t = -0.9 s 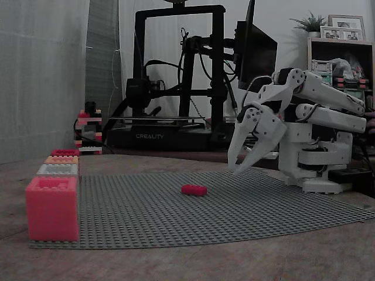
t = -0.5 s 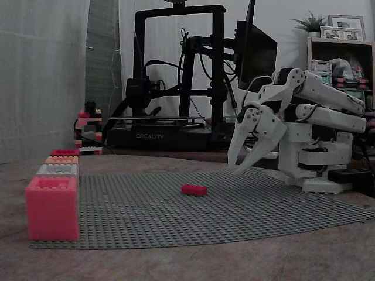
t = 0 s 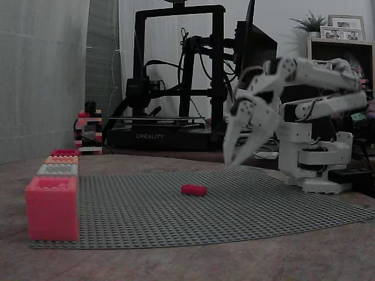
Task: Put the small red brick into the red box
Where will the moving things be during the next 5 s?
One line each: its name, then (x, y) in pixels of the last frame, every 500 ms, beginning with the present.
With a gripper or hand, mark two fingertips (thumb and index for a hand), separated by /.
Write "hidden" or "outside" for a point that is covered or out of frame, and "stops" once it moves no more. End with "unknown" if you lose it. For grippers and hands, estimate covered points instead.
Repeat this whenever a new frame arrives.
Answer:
small red brick: (194, 190) (194, 190) (194, 190) (194, 190) (175, 173) (127, 129) (87, 118) (72, 137) hidden hidden hidden
human hand: (368, 113)/(366, 107) (362, 104)/(359, 94) (357, 99)/(355, 88) (355, 98)/(353, 87) (352, 97)/(349, 86) (347, 97)/(343, 87) (340, 99)/(336, 89) (336, 101)/(331, 92) (339, 99)/(334, 89) (354, 108)/(351, 98) (370, 119)/(369, 113)
gripper: (229, 166)/(229, 166) (212, 171)/(207, 171) (198, 184)/(186, 184) (198, 193)/(187, 193) (192, 194)/(188, 194) (134, 143)/(128, 140) (86, 123)/(82, 119) (69, 144)/(65, 139) (67, 147)/(63, 141) (110, 104)/(110, 104) (208, 157)/(208, 157)

